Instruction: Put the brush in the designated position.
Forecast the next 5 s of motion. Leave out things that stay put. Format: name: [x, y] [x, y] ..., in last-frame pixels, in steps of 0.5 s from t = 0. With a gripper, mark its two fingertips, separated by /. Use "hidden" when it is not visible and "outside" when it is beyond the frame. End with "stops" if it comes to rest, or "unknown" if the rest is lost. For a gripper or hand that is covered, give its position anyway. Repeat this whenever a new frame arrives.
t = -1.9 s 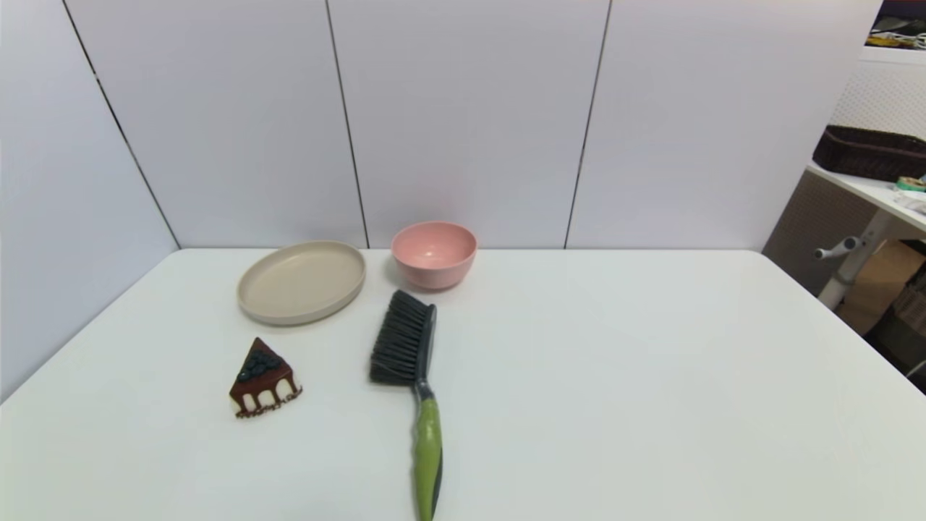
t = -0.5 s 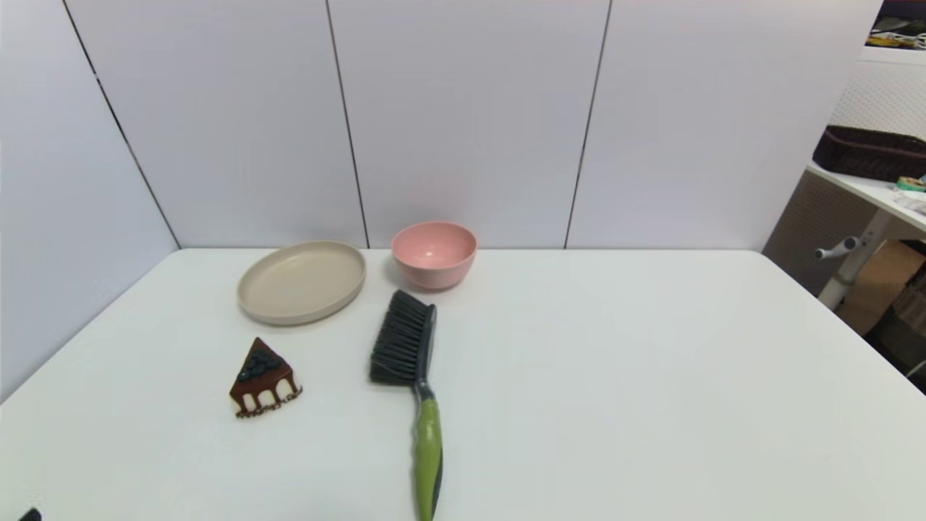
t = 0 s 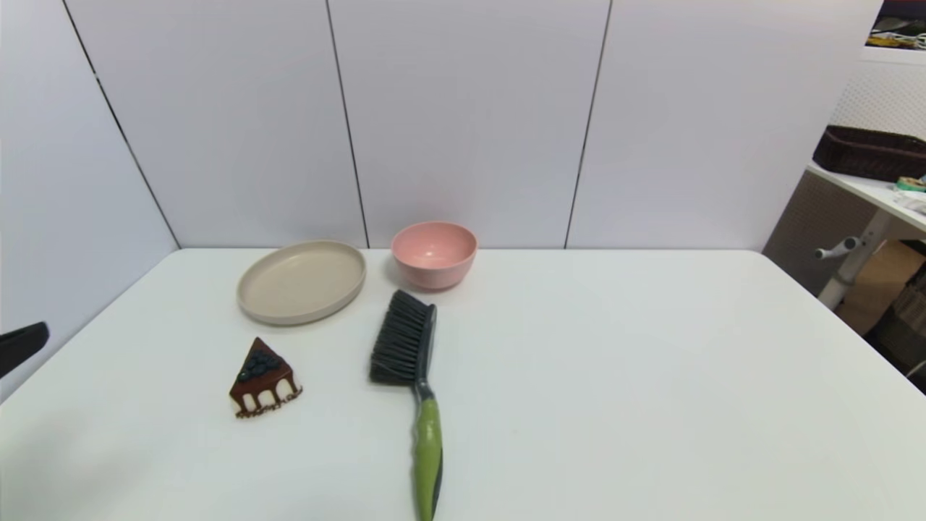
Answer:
green-handled brush with dark bristles: [414, 385] [414, 385] [414, 385] [414, 385] [414, 385] [413, 385] [412, 387] [411, 388] [316, 352] [198, 308] [119, 297]
black two-finger gripper: [0, 300]/[46, 330] [214, 221]/[291, 272] [301, 265]/[379, 284] [358, 325]/[434, 317] [376, 381]/[451, 364] [399, 381]/[460, 366] [406, 385]/[448, 375] [414, 389]/[435, 385] [323, 349]/[341, 349] [208, 299]/[225, 303] [126, 288]/[143, 295]

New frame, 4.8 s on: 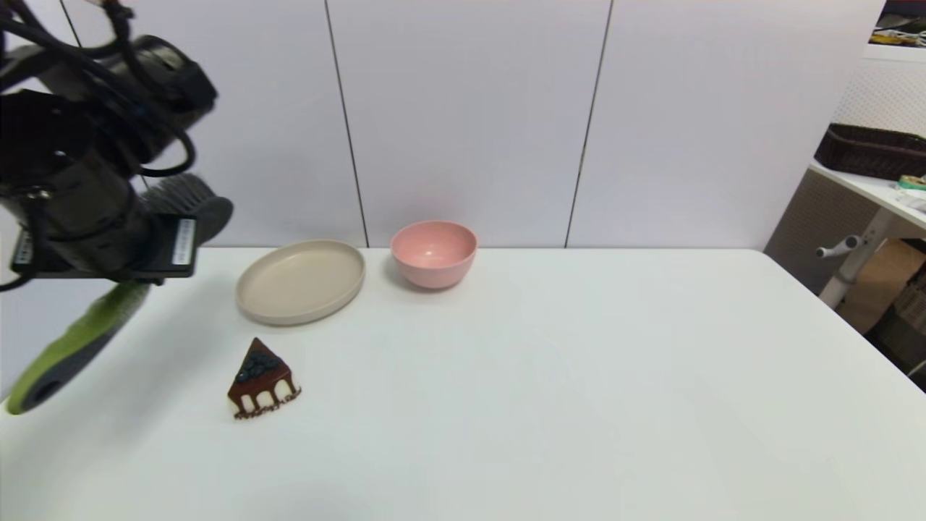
green-handled brush with dark bristles: [127, 281] [107, 321] [99, 357] [114, 372] [136, 362] [141, 364] [147, 366] [149, 366] [152, 369] [161, 384] [161, 385]
black two-finger gripper: [139, 269]/[156, 275] [106, 317]/[124, 324] [92, 356]/[109, 363] [110, 368]/[128, 375] [135, 357]/[152, 364] [140, 359]/[157, 366] [145, 360]/[163, 368] [148, 360]/[165, 367] [143, 363]/[169, 366] [134, 374]/[183, 368] [90, 297]/[164, 303]

